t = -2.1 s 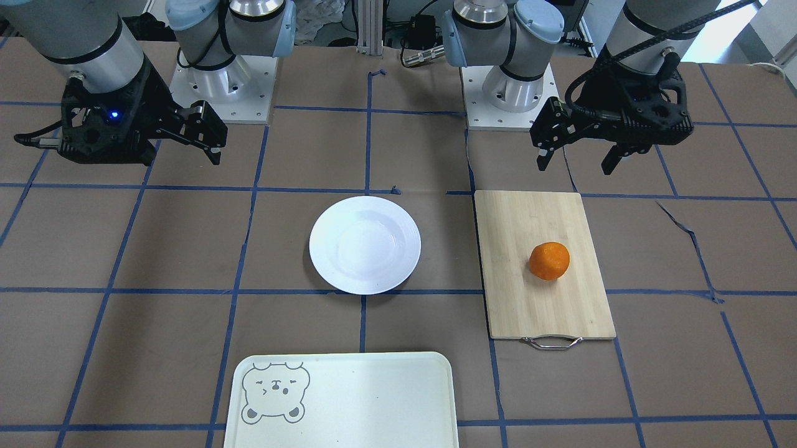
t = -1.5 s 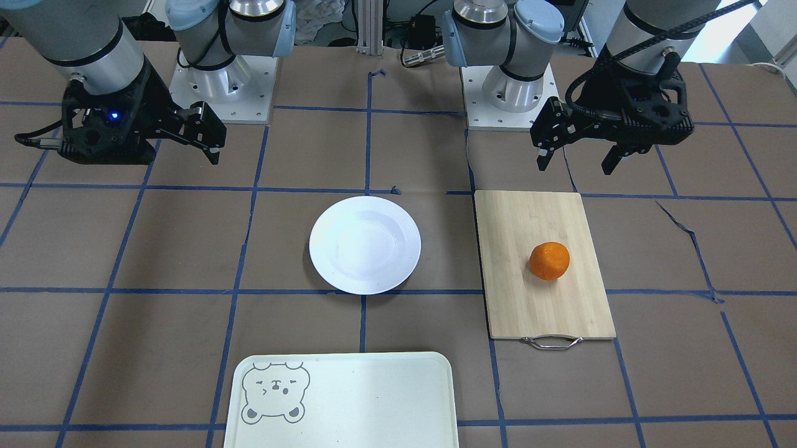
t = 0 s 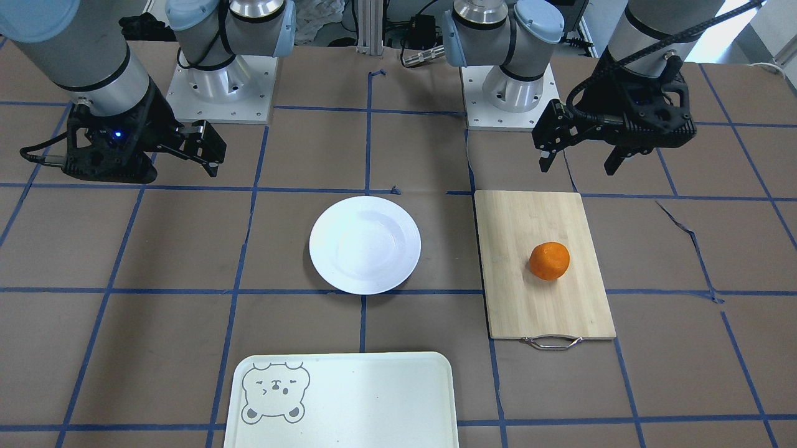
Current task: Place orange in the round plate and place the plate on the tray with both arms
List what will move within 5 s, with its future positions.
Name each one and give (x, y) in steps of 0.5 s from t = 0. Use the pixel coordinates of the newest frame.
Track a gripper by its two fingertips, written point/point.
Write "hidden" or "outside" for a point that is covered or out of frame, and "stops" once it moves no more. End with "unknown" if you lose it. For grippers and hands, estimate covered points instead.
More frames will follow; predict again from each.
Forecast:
orange: (549, 260) (549, 260) (549, 260) (549, 260) (549, 260) (549, 260) (549, 260) (548, 260) (508, 255) (444, 248) (379, 240)
robot's left gripper: (606, 169)/(546, 167) (616, 174)/(554, 173) (617, 174)/(554, 173) (615, 182)/(554, 181) (611, 222)/(555, 223) (597, 242)/(549, 243) (580, 255)/(536, 254) (568, 256)/(533, 255) (550, 260)/(517, 258) (459, 243)/(425, 245) (393, 229)/(361, 236)

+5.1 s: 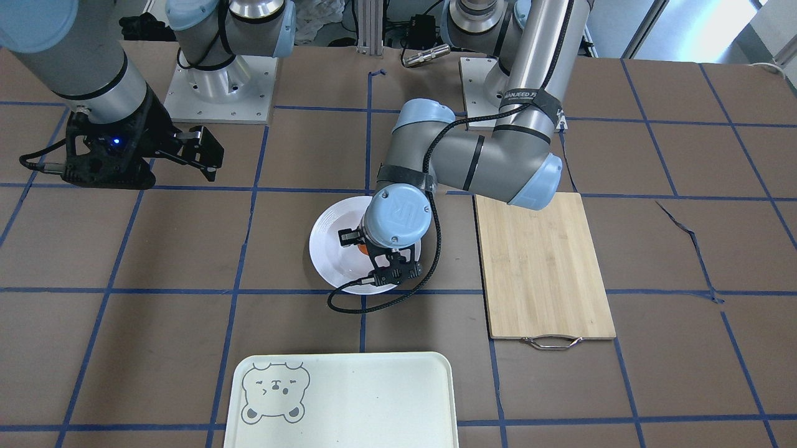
orange: (371, 239) (371, 238) (371, 238) (371, 238) (371, 238) (371, 238) (372, 239) (378, 243) (383, 247) (388, 254) (377, 336)
white round plate: (365, 245) (365, 245) (365, 245) (365, 245) (365, 245) (365, 245) (365, 245) (366, 247) (368, 248) (371, 256) (360, 339)
robot's left gripper: (391, 228)/(359, 235) (390, 226)/(349, 238) (434, 246)/(385, 261) (500, 230)/(440, 232) (521, 211)/(460, 205) (547, 197)/(487, 193) (547, 180)/(489, 176) stops
robot's right gripper: (212, 176)/(151, 174) (210, 178)/(150, 175) (215, 197)/(160, 197) (266, 236)/(222, 241) (304, 252)/(267, 261) (336, 246)/(302, 258) (345, 250)/(316, 261) (337, 256)/(330, 258) (336, 257)/(333, 258) (338, 271)/(335, 273) (322, 331)/(319, 332)

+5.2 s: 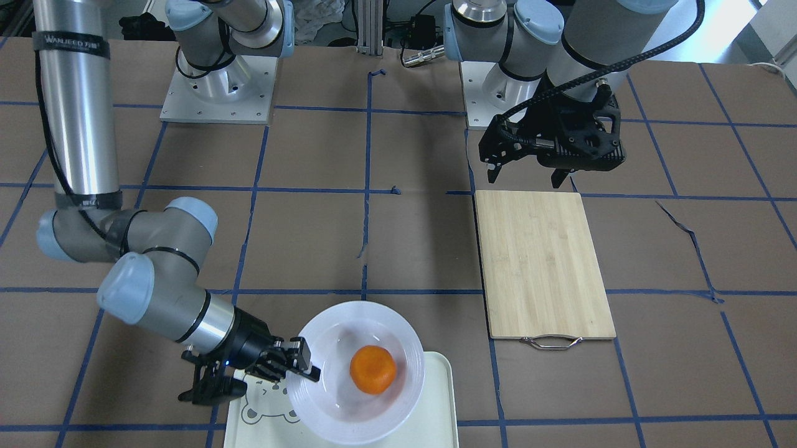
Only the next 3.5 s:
orange: (372, 370) (372, 396) (371, 422) (373, 426) stops
white round plate: (356, 372) (354, 391) (353, 411) stops
robot's right gripper: (318, 370)/(315, 371) (309, 426)/(306, 427) (309, 427)/(305, 427) (313, 427)/(279, 430) (282, 403)/(236, 403) (242, 305)/(188, 300) (218, 207)/(159, 199) (221, 180)/(165, 169)

